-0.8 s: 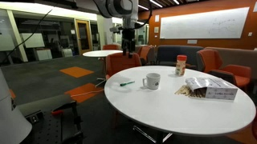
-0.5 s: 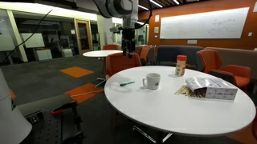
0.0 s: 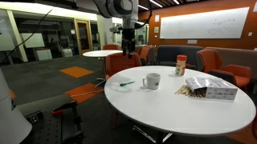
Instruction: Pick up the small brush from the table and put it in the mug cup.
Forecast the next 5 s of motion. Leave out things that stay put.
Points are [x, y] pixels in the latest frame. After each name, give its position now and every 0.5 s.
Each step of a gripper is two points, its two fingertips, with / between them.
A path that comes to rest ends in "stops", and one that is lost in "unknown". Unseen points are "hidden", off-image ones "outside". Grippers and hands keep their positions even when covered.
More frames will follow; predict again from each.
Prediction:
small green brush: [127, 84] [127, 84] [127, 84] [127, 84] [127, 83] [129, 82] [138, 76] [147, 70] [150, 73] [153, 75] [155, 78]
gripper: [130, 58]/[125, 56] [128, 66]/[122, 63] [128, 77]/[122, 73] [129, 82]/[124, 78] [128, 83]/[126, 82] [129, 82]/[129, 82] [137, 75]/[137, 74] [149, 69]/[148, 69] [157, 68]/[156, 68] [157, 71]/[157, 71] [157, 71]/[156, 69]

